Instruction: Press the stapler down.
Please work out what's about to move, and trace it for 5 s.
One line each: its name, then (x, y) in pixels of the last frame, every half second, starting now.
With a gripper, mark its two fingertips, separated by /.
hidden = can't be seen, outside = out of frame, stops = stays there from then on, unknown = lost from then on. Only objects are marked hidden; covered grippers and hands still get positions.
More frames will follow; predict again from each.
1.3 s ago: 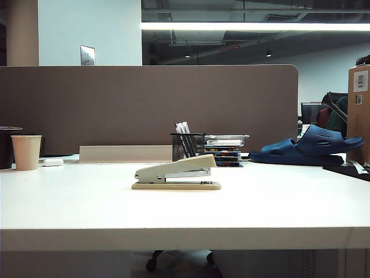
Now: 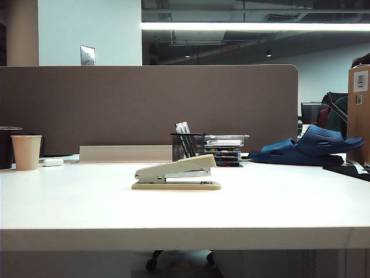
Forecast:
robot's right gripper: outside outside outside outside (353, 18)/(353, 18) (258, 41)/(258, 41) (216, 94)/(216, 94) (205, 136)/(205, 136) (200, 149)/(200, 149) (202, 155)/(202, 155) (206, 164)/(206, 164)

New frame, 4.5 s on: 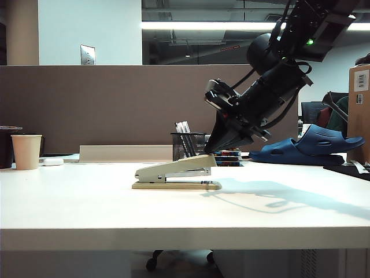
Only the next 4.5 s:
robot's right gripper: (202, 155)/(202, 155) (206, 164)/(206, 164) (206, 165)/(206, 165) (206, 165)/(206, 165) (210, 113)/(210, 113) (276, 29)/(276, 29) outside outside outside outside

